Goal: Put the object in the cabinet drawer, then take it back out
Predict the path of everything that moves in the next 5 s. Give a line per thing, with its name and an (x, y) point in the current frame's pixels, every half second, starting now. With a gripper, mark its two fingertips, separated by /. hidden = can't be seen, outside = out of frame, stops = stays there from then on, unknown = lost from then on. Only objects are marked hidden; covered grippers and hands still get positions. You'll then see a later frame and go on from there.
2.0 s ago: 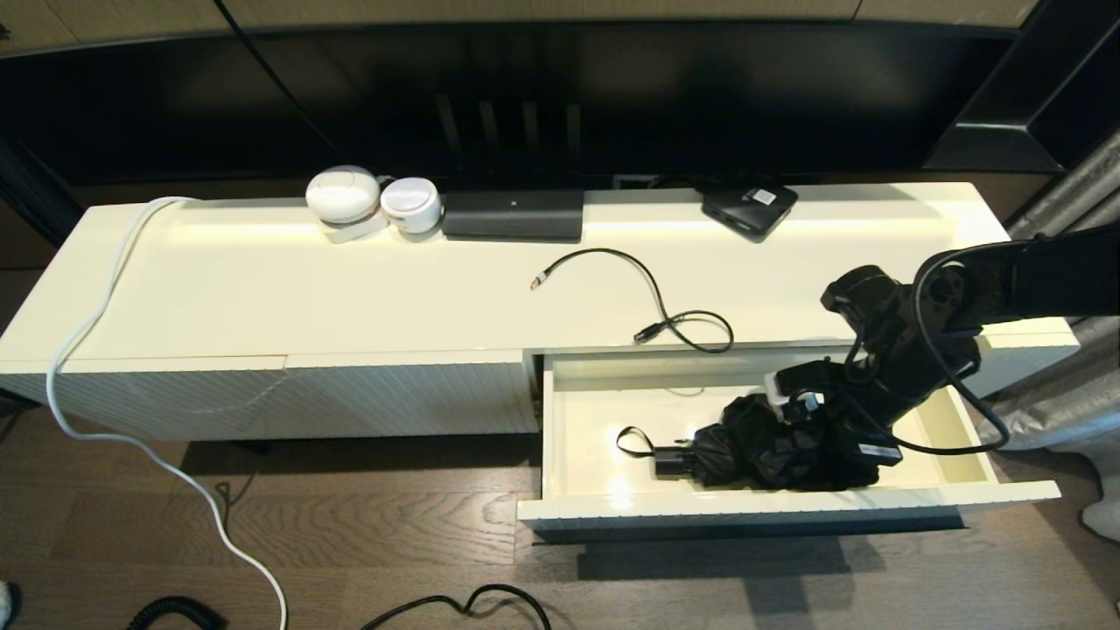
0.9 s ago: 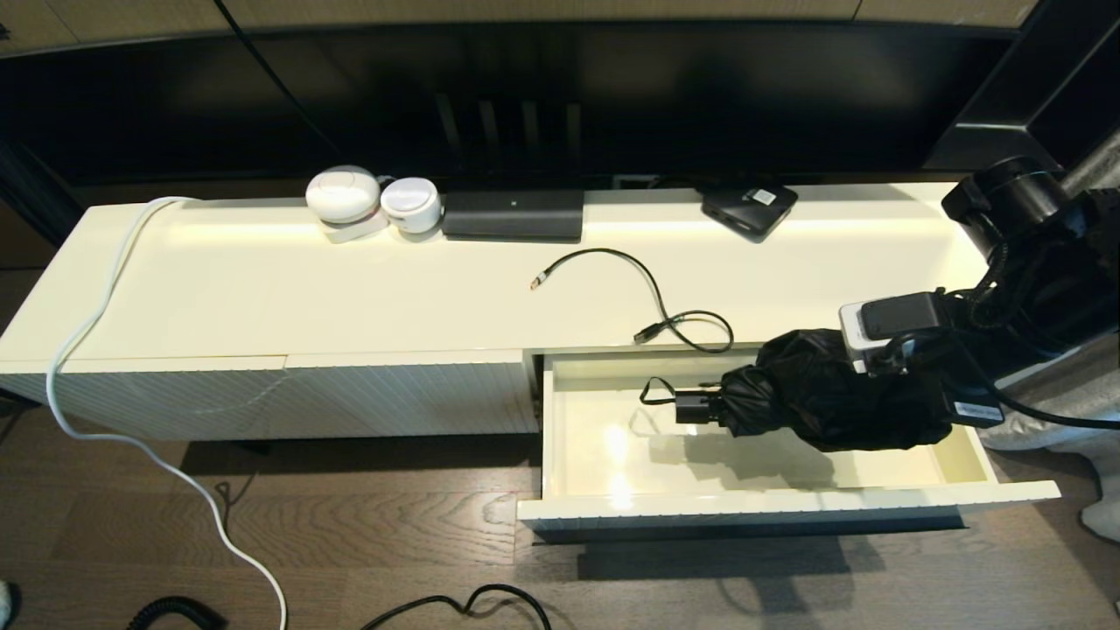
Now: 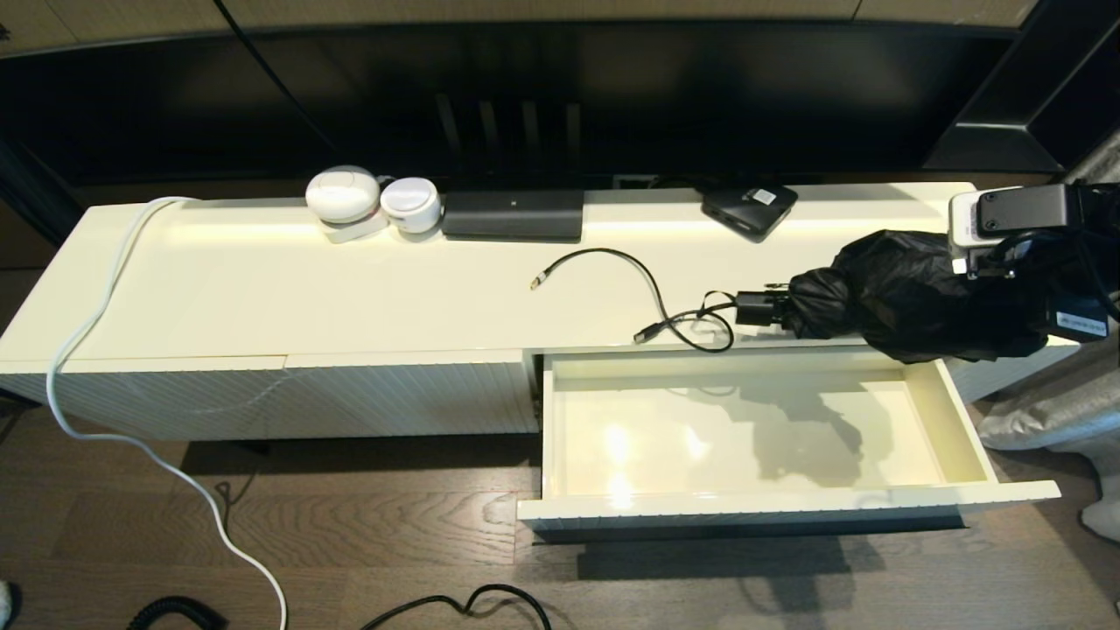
black folding umbrella: (912, 299) (887, 275) (859, 264) (856, 270) stops
robot's right gripper: (956, 301)/(956, 298) (935, 273)/(935, 270) (906, 263)/(907, 261) (892, 285)/(900, 253) (913, 304)/(926, 240) (975, 360)/(982, 269) (1012, 465)/(1005, 397) (969, 530)/(968, 527) (914, 596)/(913, 593) (875, 612)/(875, 610) (832, 587)/(832, 584)

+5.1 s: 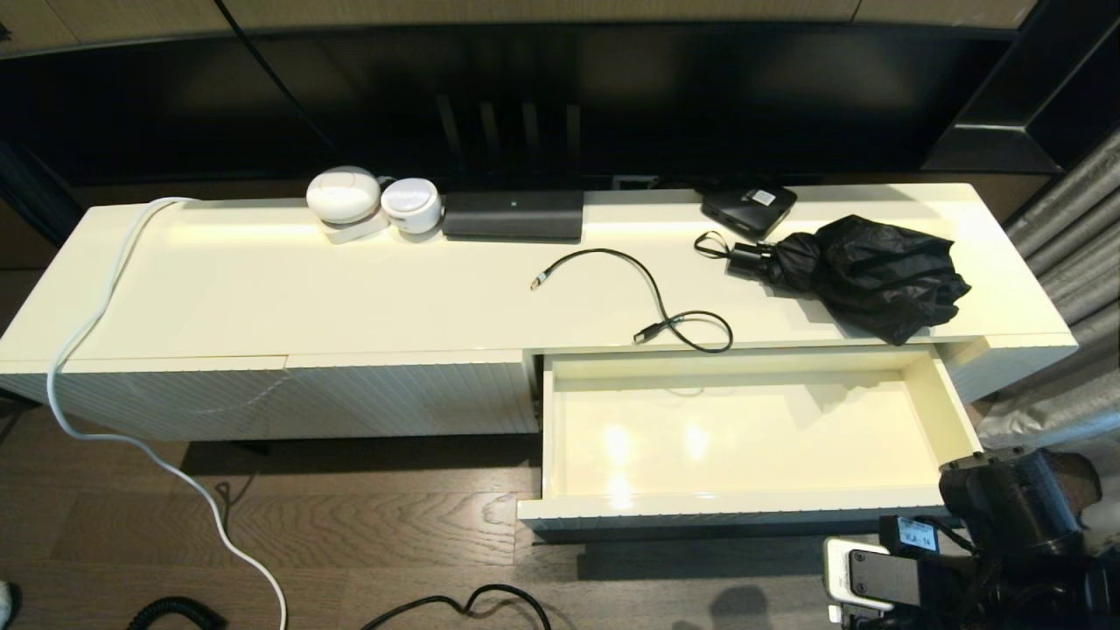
cream drawer with black handle: (767, 439) (767, 439) (767, 439) (764, 428) (762, 417) (759, 403) (754, 386) (749, 369) (745, 356) (743, 348) (742, 343)
robot's right gripper: (828, 579)/(828, 577) (813, 544)/(813, 542) (808, 531)/(809, 529) (795, 509)/(795, 507) (793, 494)/(793, 492) (793, 470)/(793, 468) (788, 446)/(788, 445) (779, 420)/(779, 419) (773, 401)/(774, 400) (773, 386)/(773, 384) (770, 379)/(771, 378)

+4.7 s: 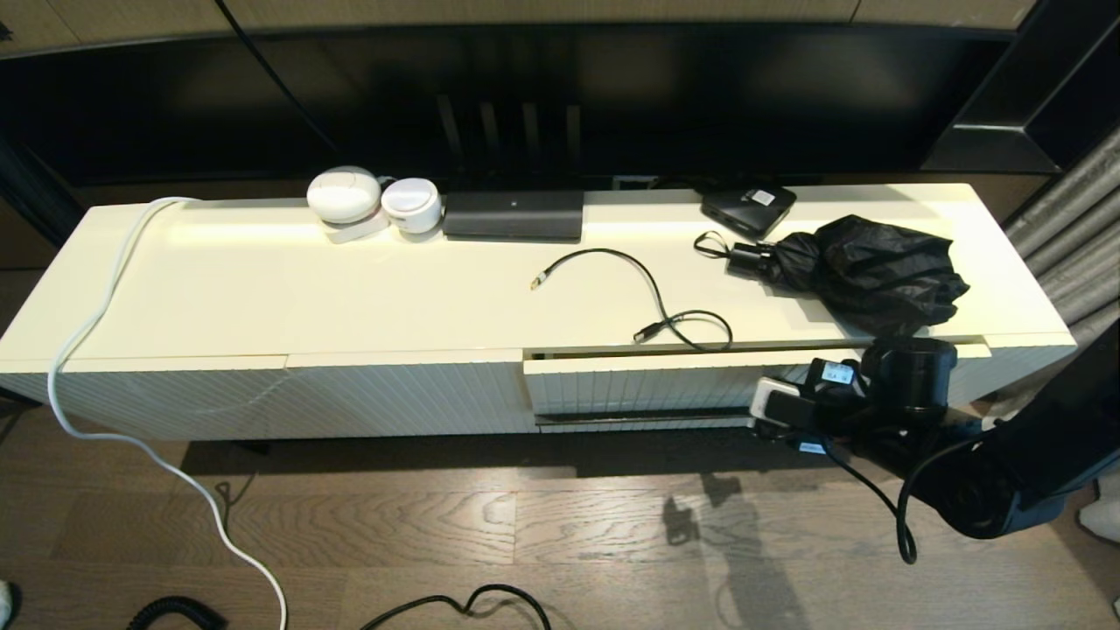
robot's right gripper: (773, 385)/(773, 384) (769, 375)/(769, 374) (780, 386)/(781, 384) (846, 403)/(846, 401) (986, 400)/(988, 398) outside outside outside outside outside outside

